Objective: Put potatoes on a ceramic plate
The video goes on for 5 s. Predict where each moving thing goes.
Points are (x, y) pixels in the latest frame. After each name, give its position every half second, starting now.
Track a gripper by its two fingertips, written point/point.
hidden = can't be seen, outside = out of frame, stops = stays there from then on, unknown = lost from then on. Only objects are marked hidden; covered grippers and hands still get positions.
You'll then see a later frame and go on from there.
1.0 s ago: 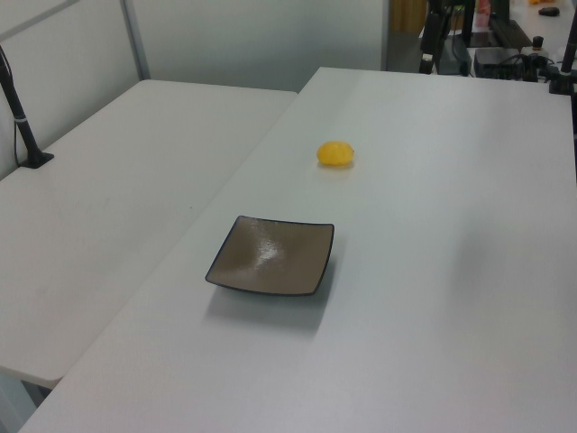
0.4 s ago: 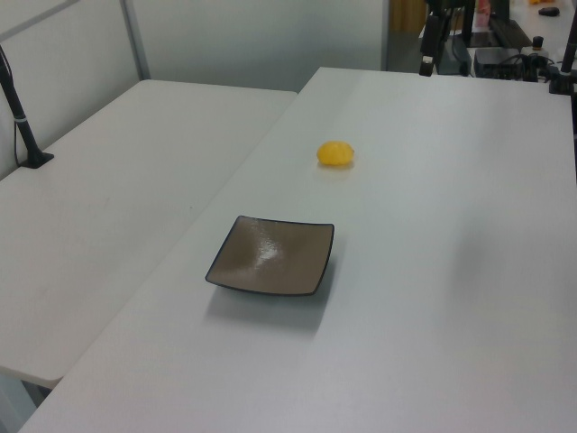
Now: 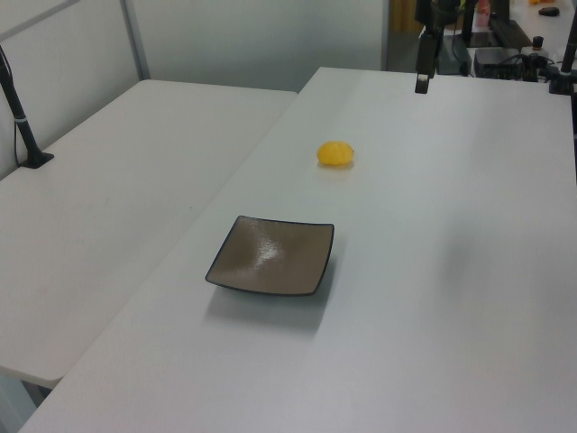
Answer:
yellow potato: (335, 153) (335, 153) (335, 153) (335, 153) (335, 153) (335, 153) (335, 154) (338, 129) (382, 91) (395, 99) (369, 126)
gripper: (428, 78)/(421, 93) (400, 67)/(390, 81) (363, 67)/(349, 80) (349, 103)/(339, 119) (341, 125)/(331, 142) (340, 138)/(331, 157) (336, 150)/(331, 163) (338, 132)/(332, 145) (382, 85)/(378, 97) (396, 98)/(393, 111) (377, 124)/(369, 138)

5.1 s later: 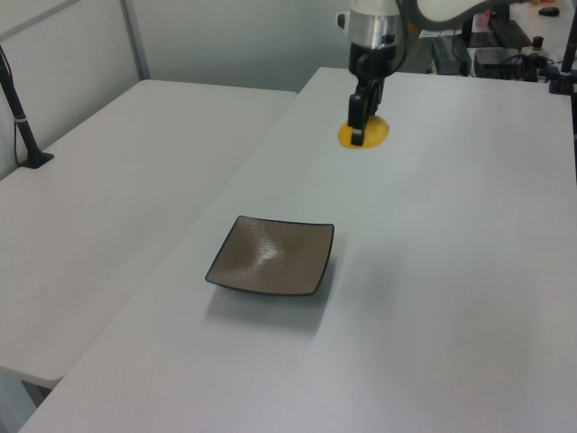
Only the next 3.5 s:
yellow potato: (363, 132) (316, 181) (286, 220) (271, 244) (270, 250) stops
gripper: (368, 131)/(359, 144) (321, 177)/(309, 190) (290, 222)/(278, 237) (275, 245)/(263, 259) (279, 238)/(261, 258) (289, 195)/(269, 213) (383, 110)/(360, 127) (450, 63)/(424, 77)

